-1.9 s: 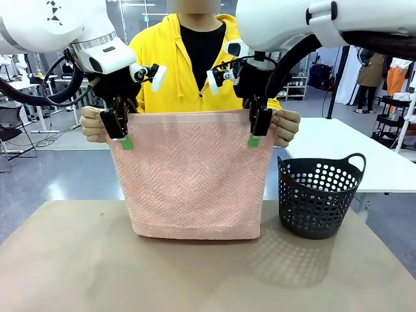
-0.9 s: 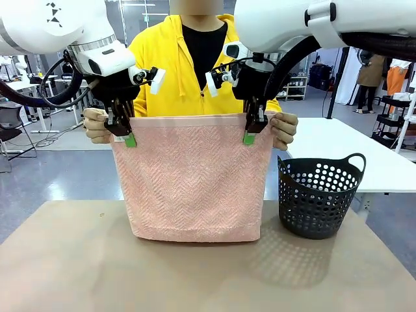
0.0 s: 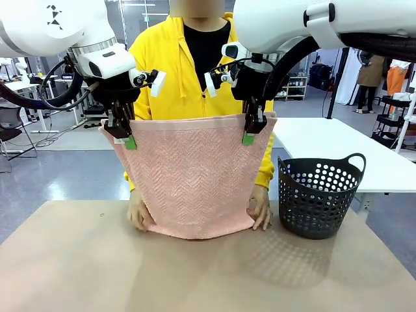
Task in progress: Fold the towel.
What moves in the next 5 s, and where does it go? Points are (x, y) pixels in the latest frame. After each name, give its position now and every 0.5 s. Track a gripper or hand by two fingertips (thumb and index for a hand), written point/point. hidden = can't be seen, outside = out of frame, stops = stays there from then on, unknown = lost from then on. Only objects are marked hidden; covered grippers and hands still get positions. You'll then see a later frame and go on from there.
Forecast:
pink towel: (192, 174) (191, 168) (190, 163) (189, 158) (188, 155) (188, 154) (189, 156) (190, 157) (189, 155) (189, 152) (189, 151)
hand of person in yellow on the left: (150, 221)/(147, 229) (150, 198)/(150, 206) (143, 175)/(143, 184) (128, 143)/(128, 152) (114, 120)/(112, 129) (108, 115)/(98, 128) (107, 117)/(103, 130) (107, 117)/(110, 128) (107, 116)/(111, 127) (108, 113)/(111, 125) (110, 111)/(112, 122)
hand of person in yellow on the right: (250, 211)/(254, 228) (247, 196)/(247, 203) (249, 173)/(248, 181) (263, 133)/(266, 139) (267, 114)/(273, 120) (268, 109)/(278, 121) (268, 110)/(271, 120) (267, 112)/(265, 117) (267, 112)/(266, 117) (269, 112)/(266, 119) (271, 112)/(264, 121)
robot's left gripper: (134, 148)/(134, 147) (134, 148)/(134, 147) (134, 148)/(134, 147) (134, 148)/(134, 147) (134, 148)/(134, 147) (134, 148)/(134, 147) (134, 148)/(134, 147) (134, 147)/(134, 146) (130, 152)/(136, 140) (127, 143)/(132, 129) (107, 110)/(101, 92)
robot's right gripper: (246, 143)/(246, 144) (246, 143)/(246, 144) (246, 143)/(246, 144) (246, 143)/(246, 144) (246, 143)/(246, 144) (246, 143)/(246, 144) (246, 143)/(246, 144) (246, 143)/(246, 144) (245, 141)/(247, 146) (247, 123)/(252, 142) (275, 89)/(271, 108)

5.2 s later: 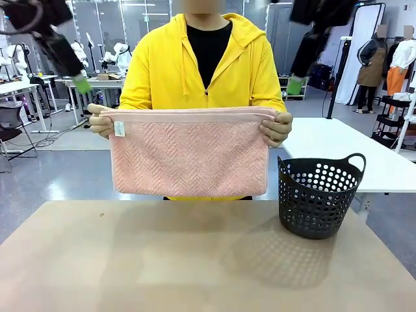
pink towel: (189, 151) (187, 152) (186, 160) (187, 176) (189, 221) (190, 230) (205, 228) (221, 227) (221, 228) (211, 241) (197, 261)
hand of person in yellow on the left: (111, 110)/(112, 121) (115, 113)/(112, 125) (121, 128)/(115, 137) (123, 158)/(124, 166) (135, 213)/(123, 229) (143, 212)/(131, 220) (190, 199)/(184, 205) (239, 198)/(235, 208) (223, 200)/(218, 207) (174, 190)/(170, 194) (151, 193)/(146, 198)
hand of person in yellow on the right: (272, 112)/(263, 122) (265, 112)/(259, 125) (258, 124)/(254, 134) (250, 152)/(249, 162) (245, 200)/(258, 217) (239, 210)/(251, 220) (240, 208)/(248, 215) (245, 204)/(248, 214) (239, 205)/(246, 214) (223, 219)/(239, 228) (217, 228)/(231, 237)
robot's left gripper: (88, 93)/(73, 77) (47, 86)/(19, 74) stops
robot's right gripper: (302, 79)/(290, 95) (345, 76)/(317, 88) stops

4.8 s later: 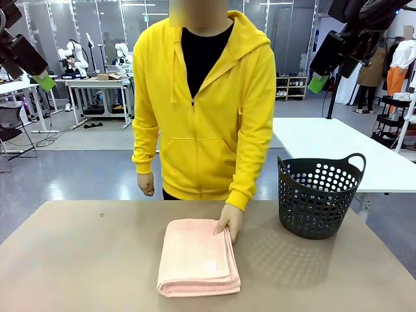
pink towel: (198, 258) (196, 265) (193, 272) stops
black perforated basket: (318, 196) (318, 196) (318, 196) (318, 196) (314, 191) (310, 170) (317, 137) (319, 123) (324, 124) (328, 125) (328, 125)
hand of person in yellow on the left: (153, 191)/(149, 195) (147, 197)/(142, 203) (142, 203)/(135, 211) (153, 203)/(147, 212) (188, 200)/(183, 208) (247, 197)/(242, 203) (272, 200)/(267, 207) (279, 189)/(271, 195) (277, 177)/(266, 180) (281, 174)/(269, 176) (283, 177)/(272, 179)
hand of person in yellow on the right: (215, 233)/(231, 242) (221, 221)/(230, 228) (227, 210)/(229, 214) (242, 198)/(243, 202) (277, 176)/(280, 181) (300, 148)/(308, 152) (298, 124)/(300, 132) (298, 110)/(299, 121) (306, 108)/(305, 119) (308, 109)/(305, 121) (300, 118)/(297, 127)
robot's left gripper: (49, 88)/(20, 76) (49, 88)/(20, 76) (49, 88)/(20, 76) (49, 88)/(20, 76) (49, 88)/(20, 76) (57, 99)/(27, 89) (102, 176)/(74, 175) (125, 204)/(100, 208) (144, 222)/(121, 231) (158, 241)/(136, 255) (171, 250)/(150, 265)

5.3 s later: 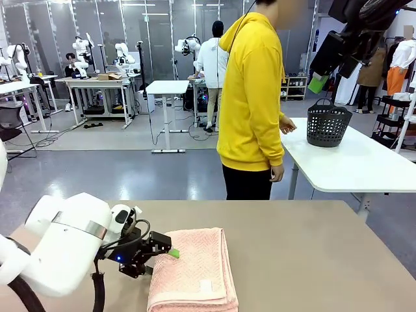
pink towel: (193, 272) (195, 272) (194, 271) (169, 270) (139, 268) (96, 268) (52, 267) (50, 270) stops
hand of person in yellow on the left: (281, 178)/(270, 181) (275, 189)/(263, 192) (273, 181)/(261, 185) (272, 173)/(261, 177) (271, 168)/(261, 171) (272, 171)/(262, 174) (273, 174)/(263, 177) (275, 172)/(265, 175) stops
hand of person in grey on the right: outside outside outside outside outside outside outside outside outside (60, 158)/(64, 161) (3, 148)/(6, 151)
robot's left gripper: (179, 255)/(158, 272) (177, 263)/(172, 267) (176, 261)/(172, 265) (165, 251)/(162, 254) (122, 250)/(119, 252) (72, 246)/(69, 249) (35, 253)/(33, 255) (29, 251)/(10, 265) (16, 250)/outside (7, 241)/outside (8, 241)/outside

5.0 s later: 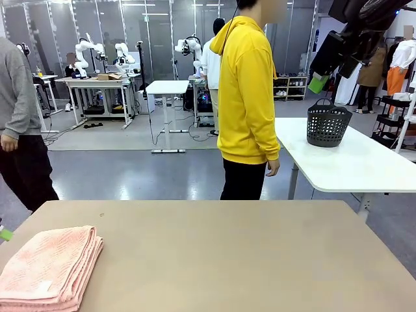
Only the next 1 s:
hand of person in grey on the right: (3, 148)/(6, 151) (41, 143)/(44, 146) (62, 135)/(66, 137)
hand of person in grey on the left: outside (3, 134)/(2, 138) (14, 131)/(11, 133)

